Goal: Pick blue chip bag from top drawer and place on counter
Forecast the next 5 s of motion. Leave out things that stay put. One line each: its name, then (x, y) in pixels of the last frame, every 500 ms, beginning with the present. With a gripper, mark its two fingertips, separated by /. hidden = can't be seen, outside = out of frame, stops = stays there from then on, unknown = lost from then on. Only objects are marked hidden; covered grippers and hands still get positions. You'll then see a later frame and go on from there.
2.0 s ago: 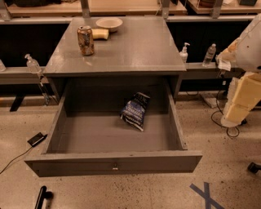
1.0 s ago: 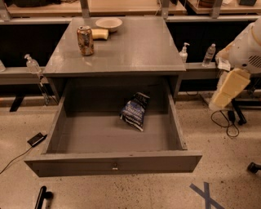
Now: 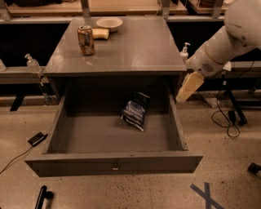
blue chip bag: (135, 111) (135, 111) (135, 111) (135, 111) (135, 111) (135, 111) (135, 111) (131, 111) (130, 105) (132, 99) (139, 97)
robot gripper: (179, 100)/(186, 62) (165, 115)/(175, 84) (155, 120)/(168, 90) (147, 120)/(162, 91) (137, 123)/(152, 96) (129, 123)/(144, 97) (123, 122)/(137, 98) (122, 118)/(133, 101) (125, 110)/(132, 98) (131, 103)/(136, 92) (139, 102)/(144, 90)

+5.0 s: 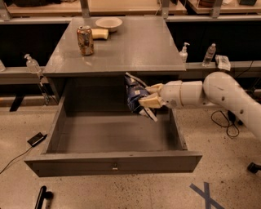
blue chip bag: (139, 97) (144, 93) (148, 77) (148, 48) (146, 30) (141, 29) (131, 50) (125, 116) stops
robot gripper: (139, 102)/(144, 90) (144, 99)/(148, 85) (148, 83)/(153, 69) (147, 54)/(153, 42) (144, 35)/(151, 24) (140, 28)/(150, 15) (136, 33)/(152, 12) (132, 40)/(159, 7) (132, 40)/(158, 8) (145, 47)/(166, 8) (145, 57)/(162, 16)

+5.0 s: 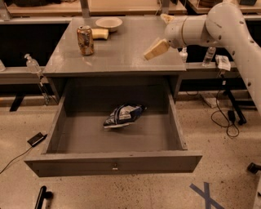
blue chip bag: (125, 116) (125, 116) (125, 116) (125, 116) (125, 116) (124, 116) (122, 116) (117, 101) (116, 85) (118, 53) (121, 28)
robot gripper: (145, 57)/(162, 16) (150, 89)/(154, 42) (154, 113)/(145, 69) (153, 125)/(138, 88) (144, 123)/(131, 97) (136, 120)/(126, 105) (130, 113)/(127, 109) (131, 98)/(127, 93) (133, 82)/(129, 75) (134, 52)/(130, 44) (135, 28)/(132, 20)

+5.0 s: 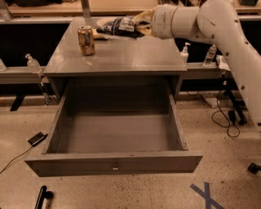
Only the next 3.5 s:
blue chip bag: (121, 28) (127, 24) (134, 31) (138, 43) (138, 45) stops
robot gripper: (135, 28)/(132, 20) (139, 24)/(137, 18) (144, 30)/(142, 25) (146, 45)/(143, 35) (146, 54)/(142, 31) (146, 60)/(140, 29) (146, 60)/(141, 33) (149, 63)/(143, 34)

